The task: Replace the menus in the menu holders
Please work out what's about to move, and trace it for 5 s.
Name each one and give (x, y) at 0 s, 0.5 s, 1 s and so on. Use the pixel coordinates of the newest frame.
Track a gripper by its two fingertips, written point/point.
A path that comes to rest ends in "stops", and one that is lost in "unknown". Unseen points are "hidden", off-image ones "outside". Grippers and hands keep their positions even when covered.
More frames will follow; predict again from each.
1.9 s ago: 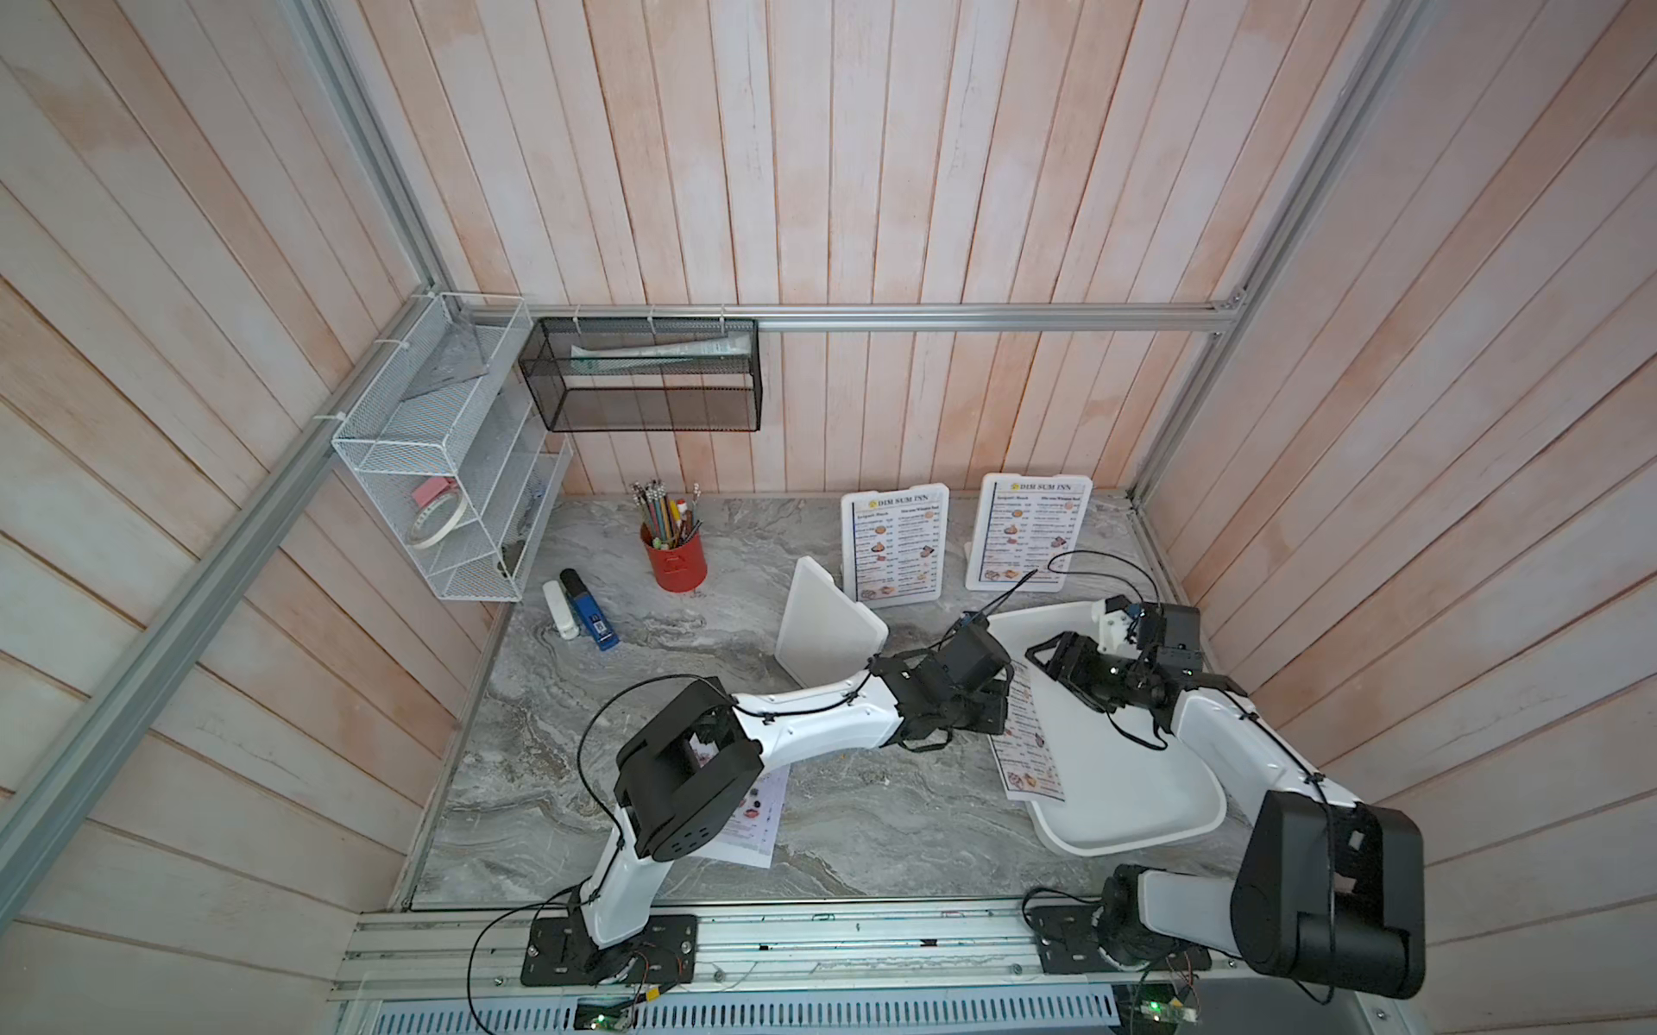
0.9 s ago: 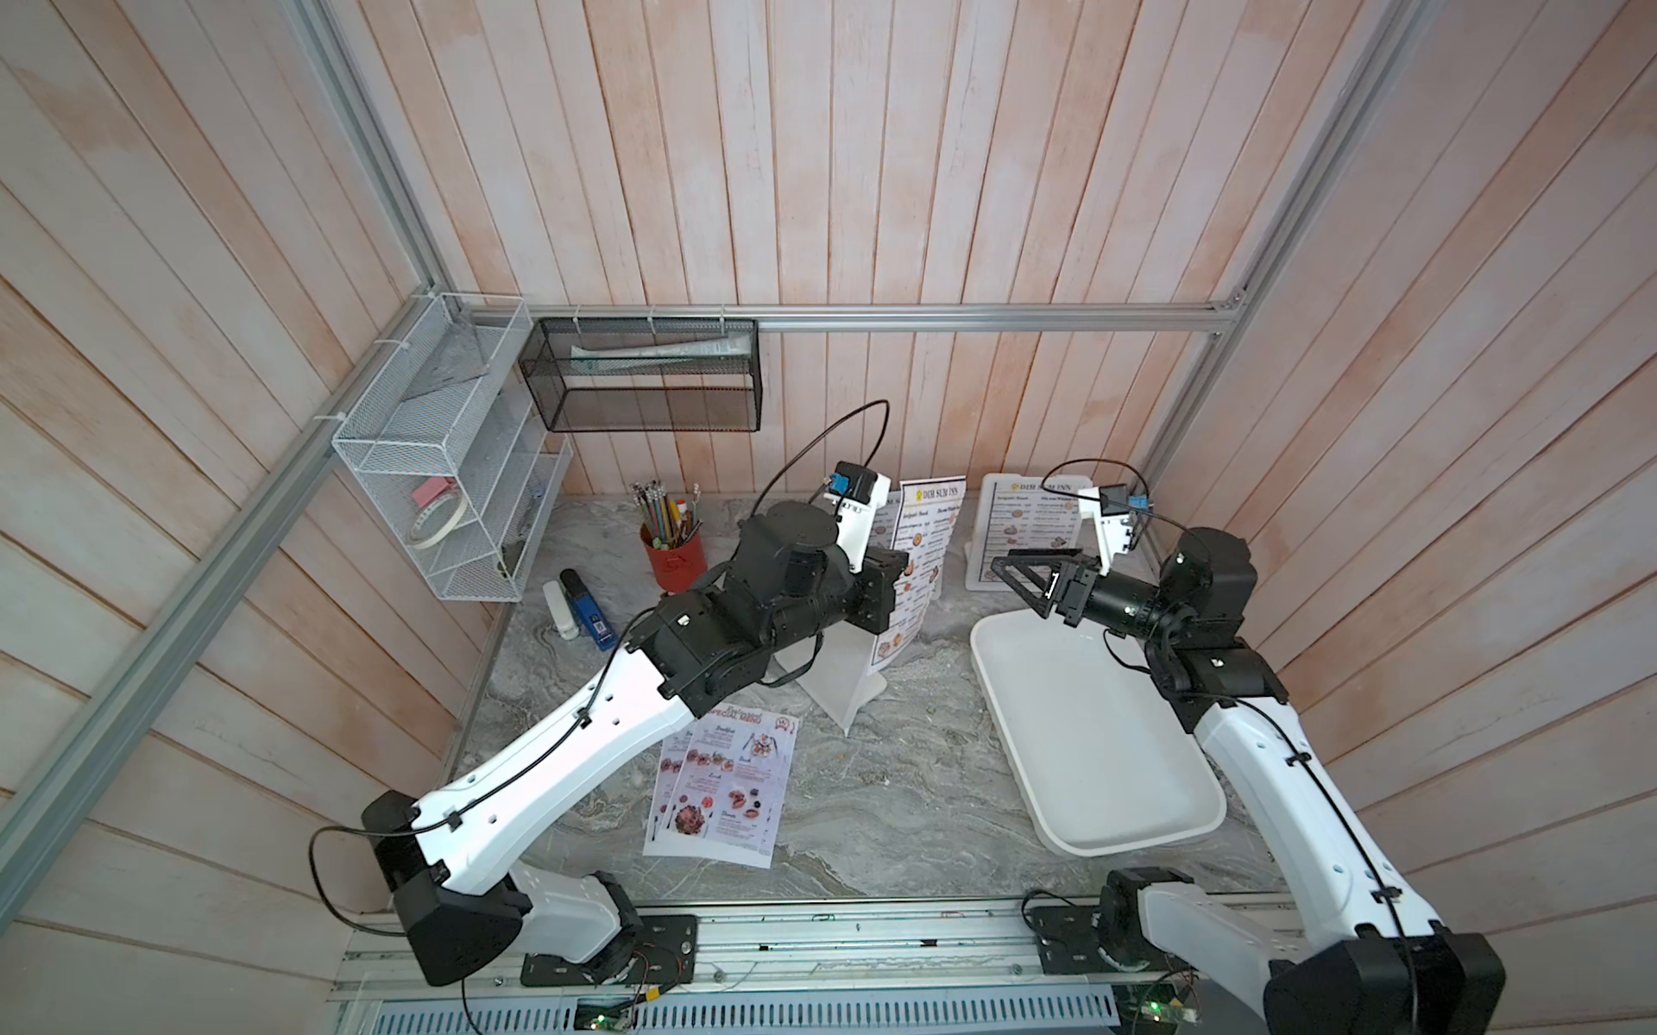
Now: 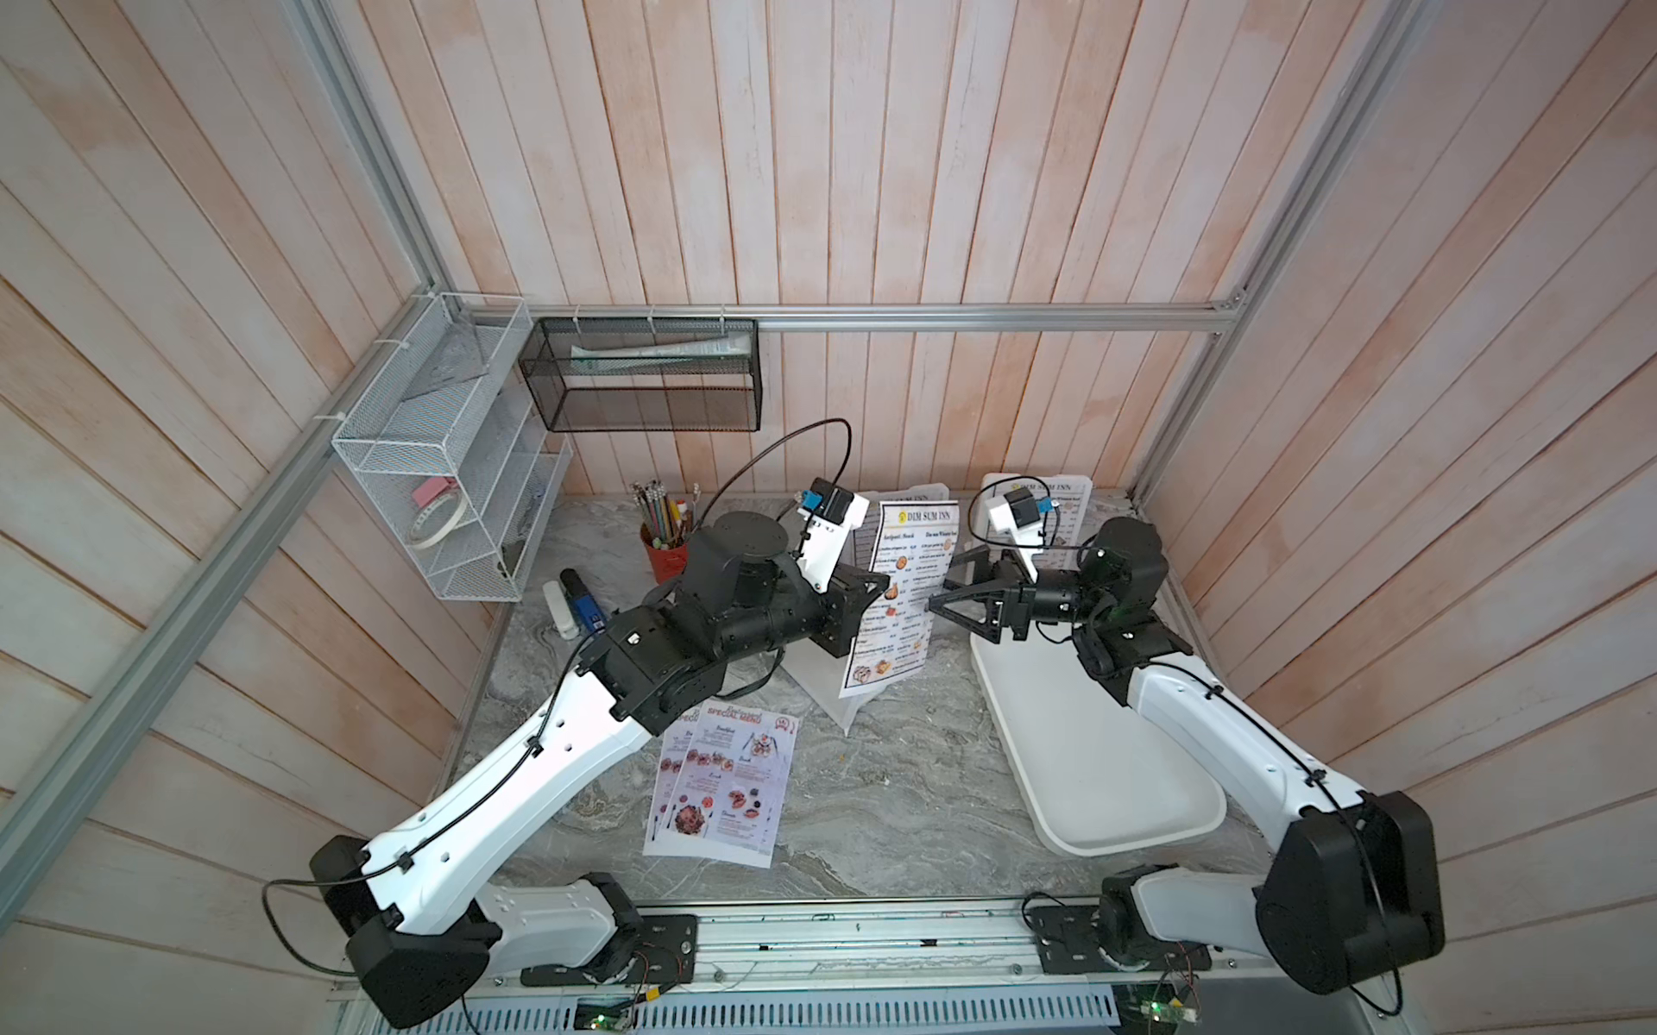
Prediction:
dim sum menu sheet: (898, 595) (897, 584) (900, 565) (898, 533) (898, 520) (897, 523) stops
robot's left gripper: (888, 582)/(888, 583) (862, 570)/(862, 570) (834, 564)/(872, 574) (729, 630)/(771, 621) (755, 611)/(794, 602) (768, 603)/(806, 596) (750, 611)/(789, 603) stops
robot's right gripper: (931, 602)/(924, 575) (947, 612)/(942, 596) (936, 570)/(936, 570) (920, 544)/(920, 544) (922, 530)/(923, 530) (925, 524)/(925, 524) (914, 531)/(914, 531) (909, 526)/(910, 526) stops

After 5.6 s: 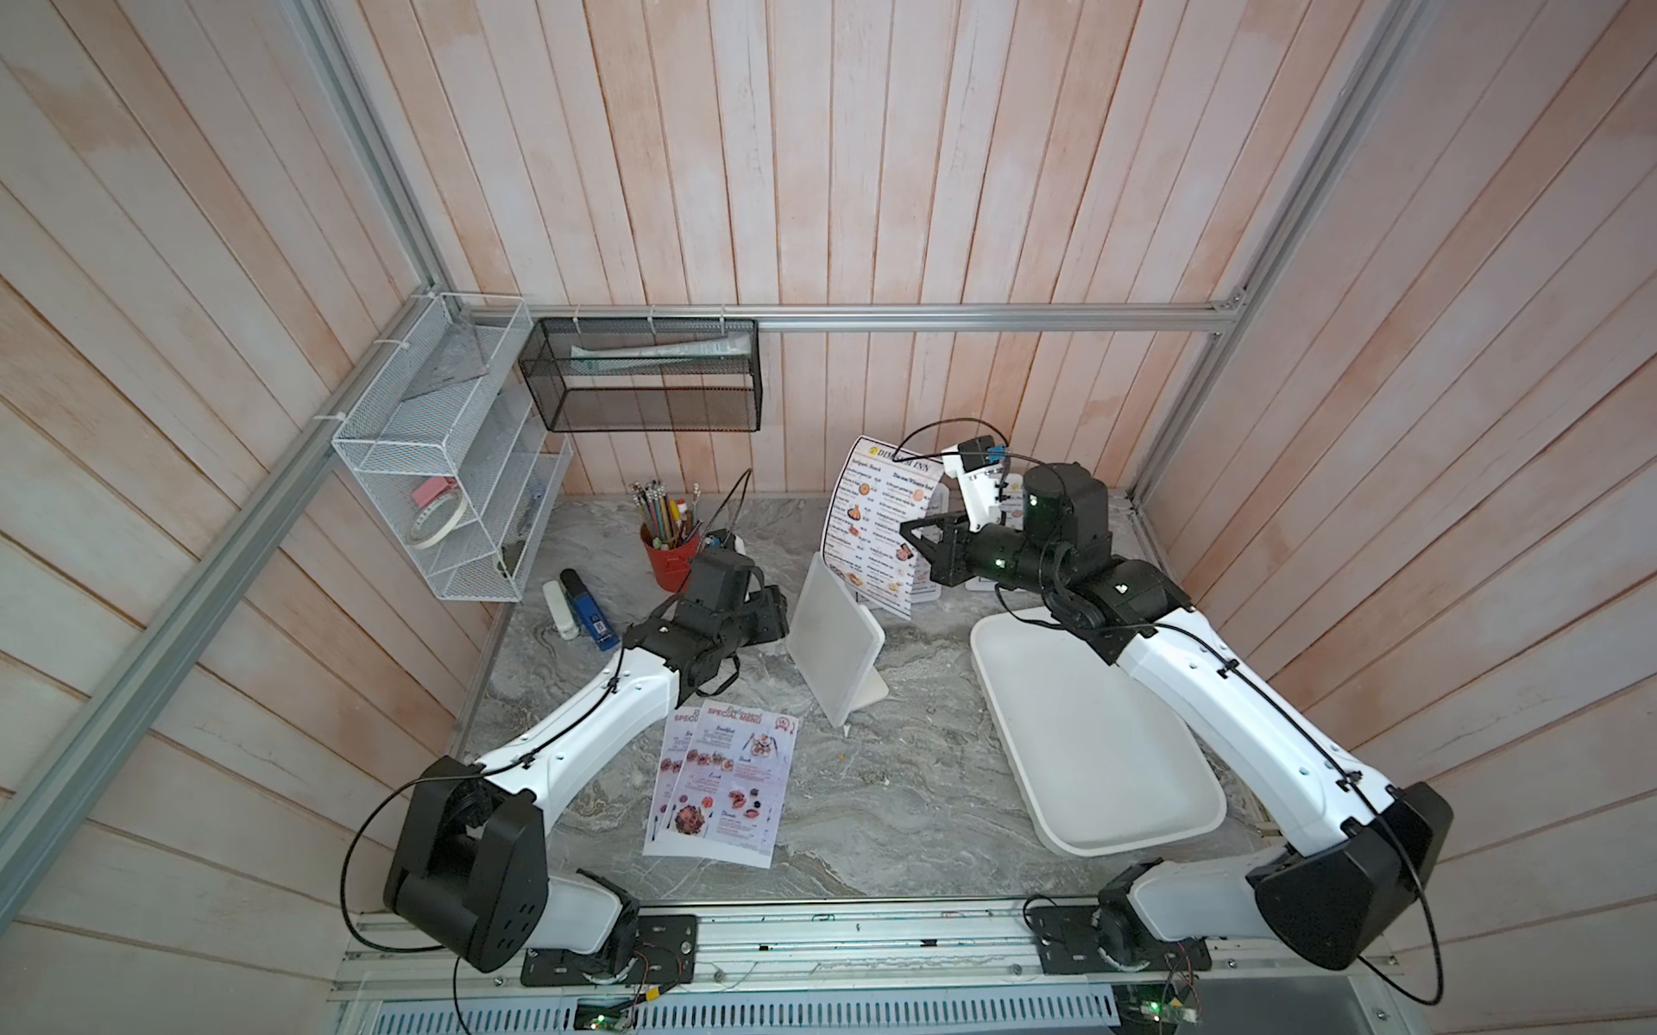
dim sum menu sheet: (880, 525) (895, 531) (907, 538) (912, 545) stops
robot's right gripper: (901, 528)/(902, 528) (919, 517)/(919, 517) (929, 540)/(929, 540) stops

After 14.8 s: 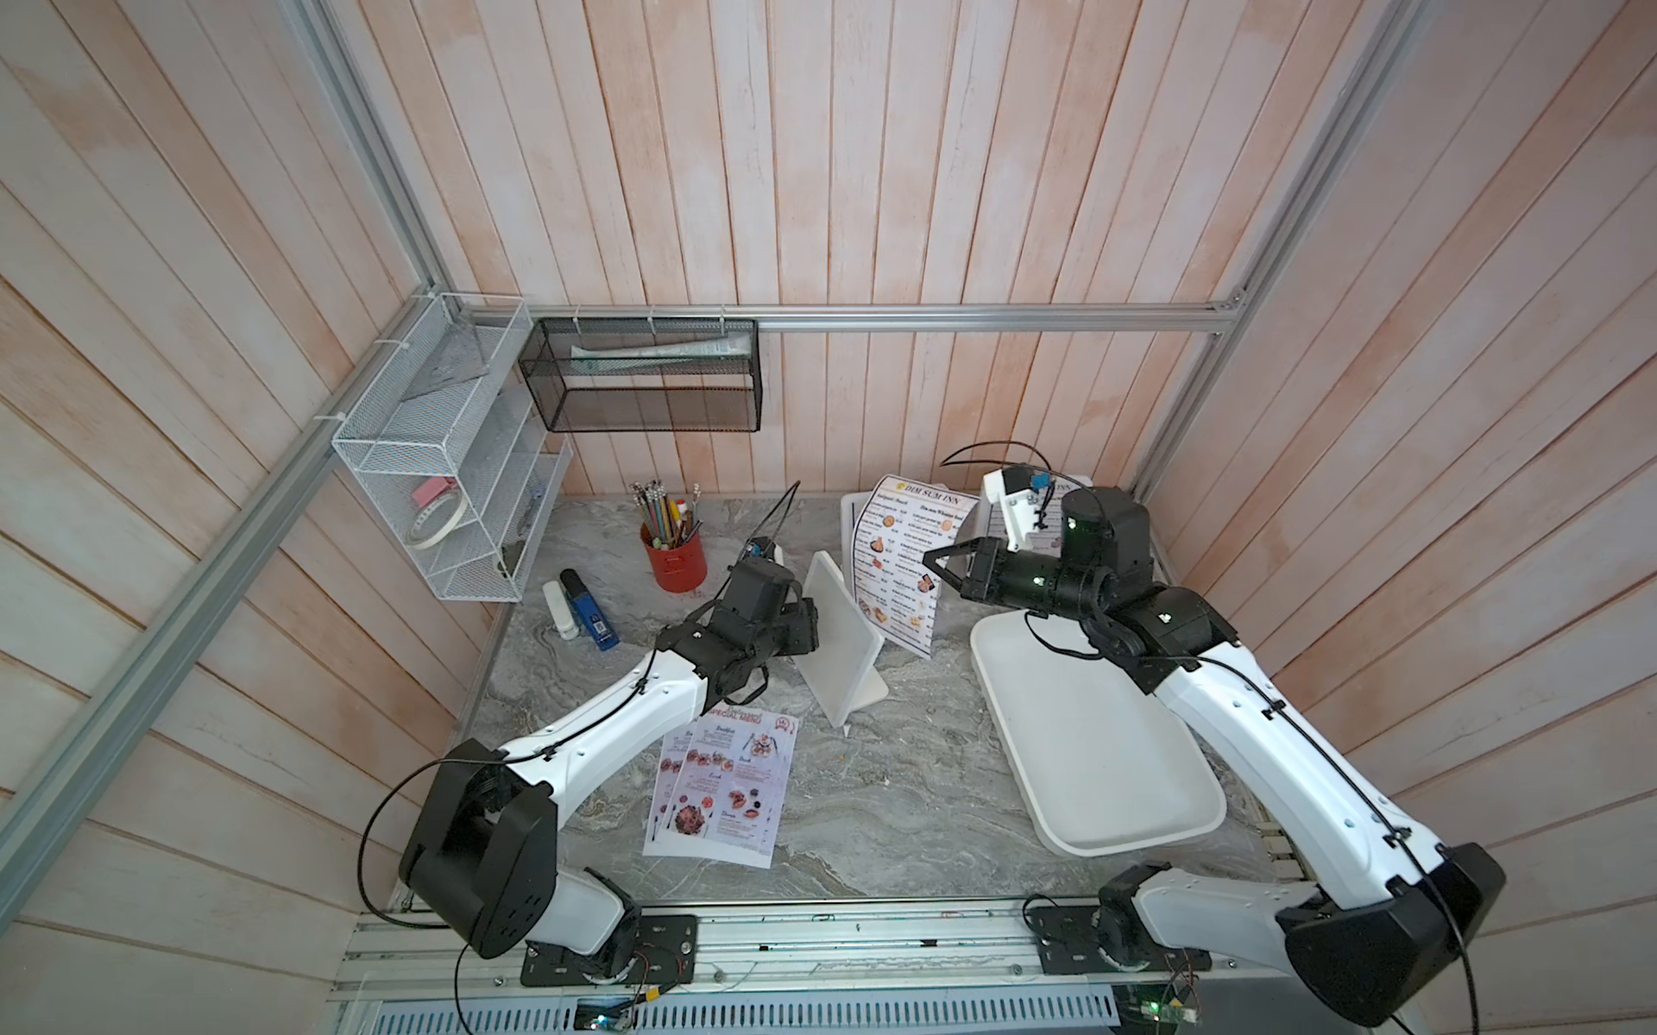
dim sum menu sheet: (906, 561) (891, 551) (862, 541) (860, 541) (860, 536) (862, 547) (860, 555) (855, 585) (836, 639) (834, 639) (822, 637)
robot's left gripper: (775, 617)/(815, 614) (773, 619)/(814, 617) (751, 618)/(792, 615) (746, 617)/(787, 613) (744, 615)/(785, 611) (744, 614)/(785, 610) (743, 609)/(785, 604) (742, 609)/(784, 604) (755, 590)/(799, 586) (722, 583)/(769, 577) (709, 613)/(757, 608)
robot's right gripper: (926, 558)/(926, 558) (909, 549)/(909, 549) (880, 544)/(880, 544) (872, 552)/(872, 552) (876, 551)/(876, 551) (879, 561)/(879, 561) (877, 568)/(877, 568) (875, 605)/(882, 598) (880, 577)/(894, 566) (875, 630)/(894, 618) (863, 637)/(873, 632)

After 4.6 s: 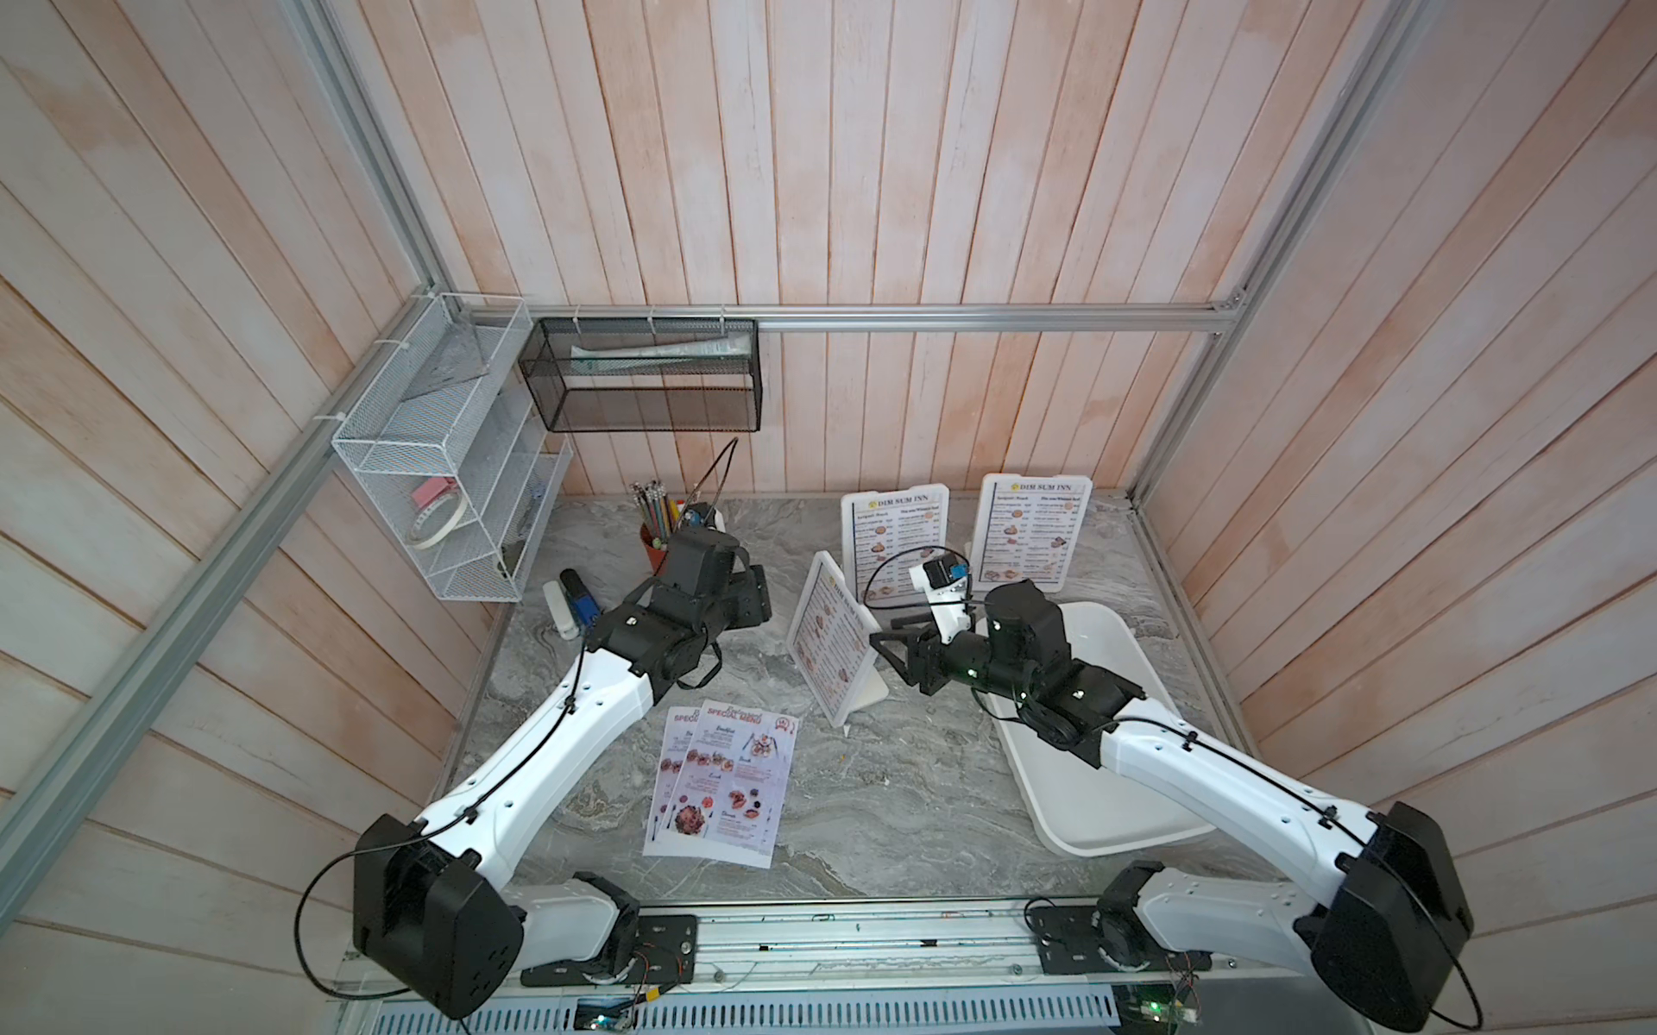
dim sum menu sheet: (834, 639) (819, 637) (787, 616) (780, 608) (784, 594) (784, 576) (785, 573) (787, 566) stops
clear menu holder: (834, 639) (821, 639) (787, 618) (780, 611) (784, 596) (784, 579) (785, 573) (787, 566) stops
robot's left gripper: (716, 587)/(764, 580) (713, 617)/(762, 613) (718, 697)/(764, 694) (775, 678)/(805, 675) (787, 627)/(813, 622) (770, 609)/(795, 603) (802, 599)/(825, 595) (800, 587)/(822, 583) (807, 581)/(829, 576) (809, 577)/(831, 573) (786, 577)/(819, 571)
robot's right gripper: (872, 637)/(891, 625) (860, 632)/(866, 629) (809, 595)/(817, 589) (841, 557)/(862, 537) (906, 576)/(931, 560) (919, 574)/(944, 568) (879, 568)/(897, 568) (859, 558)/(874, 559) (849, 553)/(863, 555) (863, 540)/(880, 542) (959, 544)/(990, 549)

